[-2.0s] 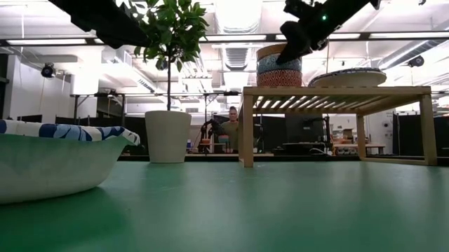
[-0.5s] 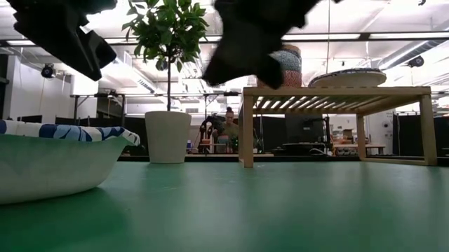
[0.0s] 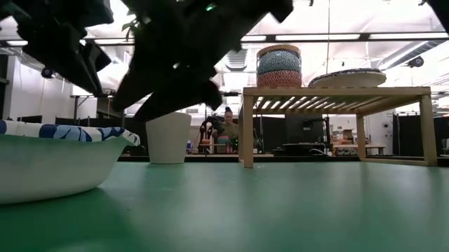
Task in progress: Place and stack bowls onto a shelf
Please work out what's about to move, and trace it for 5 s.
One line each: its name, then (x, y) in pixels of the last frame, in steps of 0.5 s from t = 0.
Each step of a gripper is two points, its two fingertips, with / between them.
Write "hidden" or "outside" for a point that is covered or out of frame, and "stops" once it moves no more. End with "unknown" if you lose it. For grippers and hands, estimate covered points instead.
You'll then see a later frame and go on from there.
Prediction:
paper bowl with blue patterned rim: (53, 161) (50, 162) (55, 161) (129, 94) hidden (312, 3) (335, 15) (348, 37) (354, 51) (357, 57) (349, 62)
robot's left gripper: (98, 93)/(94, 91) (103, 75)/(98, 73) (117, 51)/(114, 49) (118, 51)/(115, 49) stops
robot's right gripper: (119, 109)/(136, 119) (86, 135)/(109, 142) (105, 148)/(120, 151) (157, 83)/(157, 83) outside outside outside (369, 12)/(369, 12) (372, 34)/(373, 34) (366, 34)/(378, 33) (362, 47)/(375, 46)

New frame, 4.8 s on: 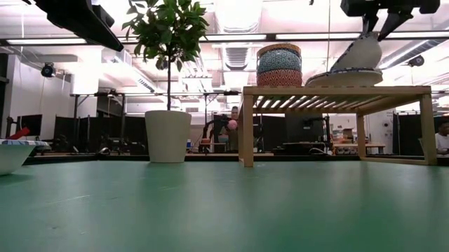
paper bowl with blue patterned rim: (355, 58) (339, 68) (337, 69) (340, 68) stops
paper bowl with blue patterned rim: (14, 155) (14, 155) (14, 155) (14, 155) (14, 155) (14, 155) (14, 155) (14, 156) (25, 148) (93, 94) (227, 15)
robot's left gripper: (120, 49)/(117, 48) (121, 49)/(118, 47) (121, 48)/(119, 46) (122, 46)/(120, 44) (102, 58)/(100, 53) (8, 91)/(7, 87) (1, 105)/outside outside outside (91, 57)/(91, 57) outside
robot's right gripper: (365, 39)/(378, 38) (359, 57)/(371, 54) (357, 60)/(369, 58) (358, 53)/(376, 51) (342, 33)/(361, 36) outside/(338, 6) outside outside/(357, 5) outside/(357, 2) outside outside

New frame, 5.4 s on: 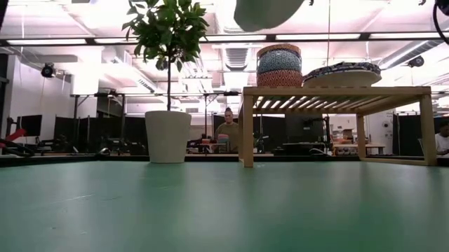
paper bowl with blue patterned rim: (269, 7) (293, 4) (320, 9) (335, 19) (340, 31) (350, 48) (348, 54) stops
robot's left gripper: outside outside outside (326, 15)/(326, 15) (334, 19)/(334, 19) (330, 24)/(333, 26) (332, 11)/(340, 14) outside (342, 8)/(342, 8) outside outside
robot's right gripper: outside outside outside outside outside outside outside outside outside outside (344, 26)/(344, 26)

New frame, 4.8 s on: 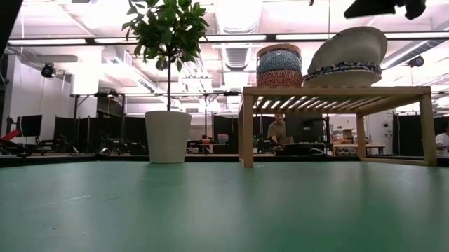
paper bowl with blue patterned rim: (348, 54) (348, 54) (348, 54) (348, 54) (348, 54) (347, 58) (347, 62) (346, 65) (345, 66) (345, 67) (343, 70)
robot's right gripper: (345, 13)/(345, 13) (342, 40)/(342, 40) (337, 8)/(337, 8) (339, 28)/(339, 28) (339, 8)/(339, 8) (354, 36)/(354, 36) (357, 47)/(357, 47) (353, 47)/(353, 47) (349, 42)/(349, 42) (353, 52)/(353, 52) (352, 54)/(352, 54)

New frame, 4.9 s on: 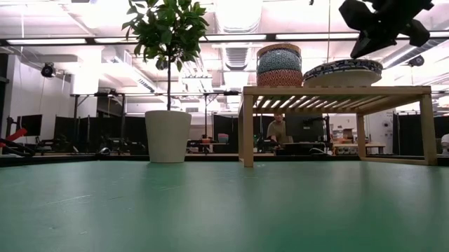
robot's left gripper: outside outside outside (106, 5)/(106, 5) (94, 14)/(94, 14) (99, 37)/(99, 37) (104, 61)/(104, 61) (108, 67)/(108, 67) stops
robot's right gripper: (352, 56)/(352, 56) (334, 29)/(334, 29) outside (343, 2)/(343, 2) (364, 12)/(364, 12) (361, 42)/(361, 42) (359, 62)/(359, 62) (357, 70)/(357, 70) stops

